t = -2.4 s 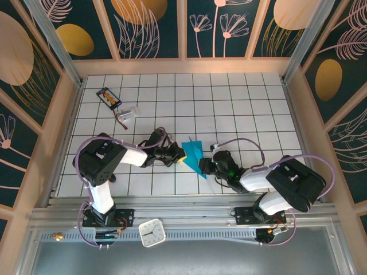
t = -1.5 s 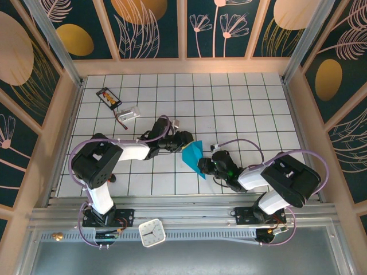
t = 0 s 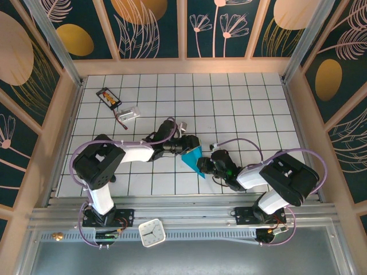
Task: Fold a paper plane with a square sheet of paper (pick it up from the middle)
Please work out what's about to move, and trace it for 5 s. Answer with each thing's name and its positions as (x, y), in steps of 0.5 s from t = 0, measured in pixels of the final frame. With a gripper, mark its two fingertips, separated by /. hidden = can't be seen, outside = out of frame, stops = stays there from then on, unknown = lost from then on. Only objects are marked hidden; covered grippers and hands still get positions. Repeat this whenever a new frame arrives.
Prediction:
blue folded paper sheet: (193, 155) (193, 155) (193, 155) (194, 154) (194, 152) (193, 150) (192, 150) (190, 150) (189, 151) (187, 152) (185, 151)
robot's left gripper: (196, 147)/(200, 144) (197, 148)/(202, 145) (196, 149)/(200, 147) (193, 145)/(198, 142) (191, 140)/(195, 137) (190, 141)/(194, 138) (188, 141)/(193, 138) (186, 139)/(190, 136) (188, 143)/(192, 140) (186, 148)/(190, 145) (186, 146)/(189, 144)
robot's right gripper: (198, 161)/(199, 161) (198, 161)/(199, 161) (198, 161)/(200, 161) (201, 160)/(201, 160) (202, 159)/(204, 158) (196, 153)/(200, 152) (194, 149)/(198, 148) (197, 148)/(197, 148) (196, 155)/(196, 155) (193, 156)/(193, 156) (191, 155)/(192, 155)

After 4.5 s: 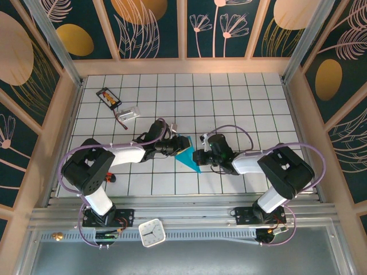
robot's left gripper: (186, 148)/(190, 145) (186, 146)/(190, 144) (187, 145)/(190, 143) (188, 143)/(191, 141) (190, 140)/(193, 138) (186, 141)/(189, 139) (182, 144)/(185, 143) (182, 144)/(185, 142) (183, 138)/(186, 136) (186, 141)/(189, 139) (186, 140)/(189, 138)

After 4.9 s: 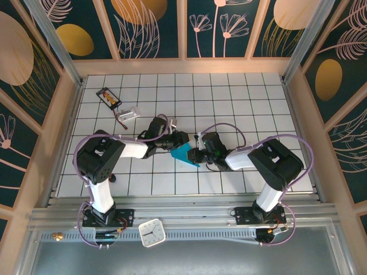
robot's right gripper: (188, 155)/(189, 155) (188, 155)/(189, 155) (187, 155)/(189, 155) (187, 155)/(189, 155) (187, 155)/(189, 155) (187, 155)/(189, 155) (188, 154)/(192, 154) (190, 153)/(193, 153) (192, 156)/(192, 156) (193, 157)/(193, 157) (195, 159)/(195, 159)

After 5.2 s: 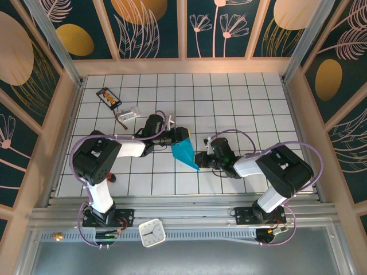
robot's left gripper: (185, 137)/(190, 134) (185, 143)/(189, 141) stops
robot's right gripper: (195, 159)/(195, 159) (195, 159)/(195, 159) (195, 159)/(195, 159) (195, 159)/(195, 159) (195, 159)/(195, 159) (195, 157)/(197, 157) (190, 154)/(191, 154) (191, 159)/(192, 159) (193, 162)/(193, 162) (195, 164)/(195, 164) (198, 167)/(198, 167)

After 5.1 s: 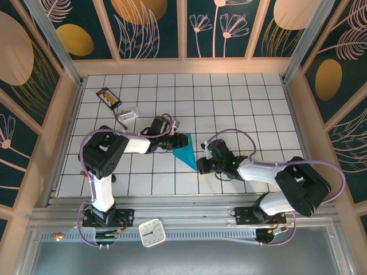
robot's right gripper: (197, 165)/(197, 165) (191, 162)/(191, 162) (192, 164)/(193, 164) (195, 168)/(195, 167) (193, 161)/(193, 161) (190, 165)/(190, 165) (192, 168)/(193, 168) (196, 173)/(196, 173) (191, 163)/(191, 163) (193, 165)/(193, 165) (193, 165)/(193, 165)

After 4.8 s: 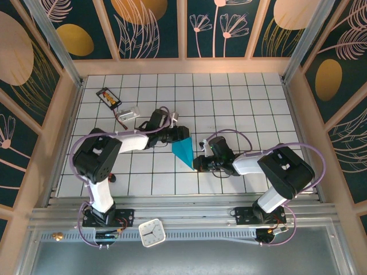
robot's left gripper: (183, 136)/(189, 134) (189, 150)/(190, 150) (190, 158)/(190, 158) (191, 156)/(191, 156) (189, 151)/(189, 151) (188, 147)/(188, 147) (183, 149)/(183, 149) (183, 149)/(184, 149) (185, 149)/(185, 149) (184, 147)/(185, 147) (184, 139)/(184, 139)
robot's right gripper: (193, 165)/(193, 165) (193, 165)/(194, 165) (193, 165)/(193, 165) (192, 165)/(192, 165) (191, 164)/(191, 164) (191, 164)/(191, 164) (193, 159)/(193, 159) (185, 162)/(185, 162) (187, 164)/(187, 163) stops

